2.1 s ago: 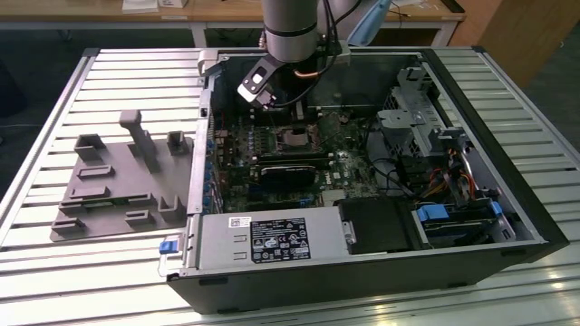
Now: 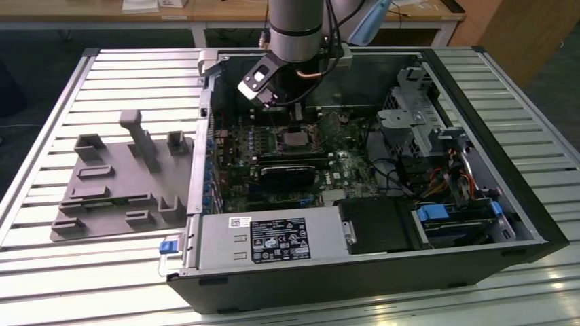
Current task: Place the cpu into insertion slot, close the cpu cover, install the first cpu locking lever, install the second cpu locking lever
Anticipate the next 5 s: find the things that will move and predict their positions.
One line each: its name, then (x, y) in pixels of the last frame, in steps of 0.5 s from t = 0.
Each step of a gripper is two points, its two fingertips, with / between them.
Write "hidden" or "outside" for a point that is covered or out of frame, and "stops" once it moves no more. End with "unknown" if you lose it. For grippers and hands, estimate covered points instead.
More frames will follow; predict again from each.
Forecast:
gripper: (293, 134)/(293, 134) (296, 134)/(296, 134) (296, 133)/(296, 133) (297, 129)/(296, 129) (297, 125)/(297, 125) (298, 121)/(298, 121) stops

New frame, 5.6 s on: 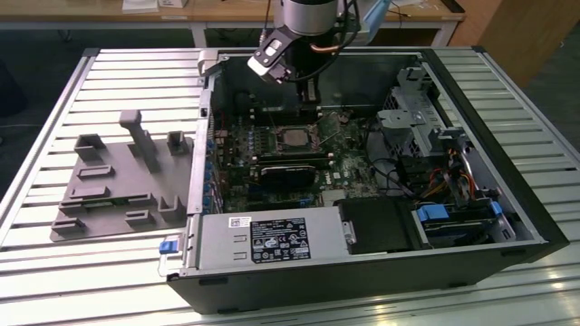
gripper: (303, 120)/(303, 120) (310, 120)/(310, 119) (319, 119)/(319, 119) (330, 119)/(330, 119) (340, 118)/(340, 118) (344, 119)/(344, 119) (346, 121)/(345, 121) (346, 124)/(346, 124) stops

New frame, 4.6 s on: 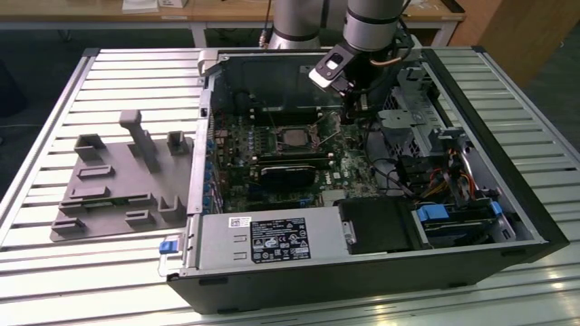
metal CPU locking lever: (327, 139) (326, 137) (324, 136) (322, 135) (320, 134) (317, 133) (314, 133) (314, 133) (312, 133) stops
gripper: (345, 127)/(345, 127) (341, 127)/(341, 127) (334, 127)/(334, 127) (332, 127)/(332, 127) (328, 128)/(328, 128) (322, 128)/(322, 128) (316, 128)/(316, 128) (316, 128)/(316, 128) (313, 129)/(313, 129) (307, 130)/(307, 129) (304, 131)/(304, 131)

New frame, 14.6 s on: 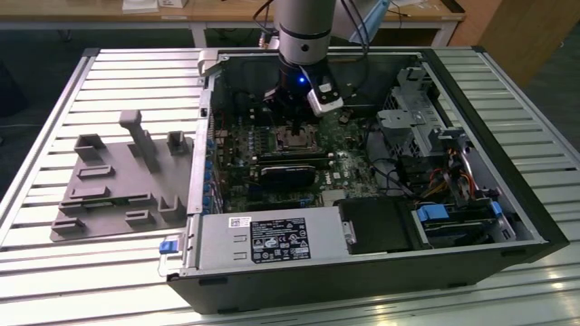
gripper: (295, 135)/(294, 135) (295, 135)/(295, 135) (295, 135)/(294, 135) (294, 136)/(294, 136) (294, 136)/(294, 136) (293, 136)/(293, 136) (291, 136)/(290, 136) (287, 137)/(287, 137) (285, 138)/(285, 138) stops

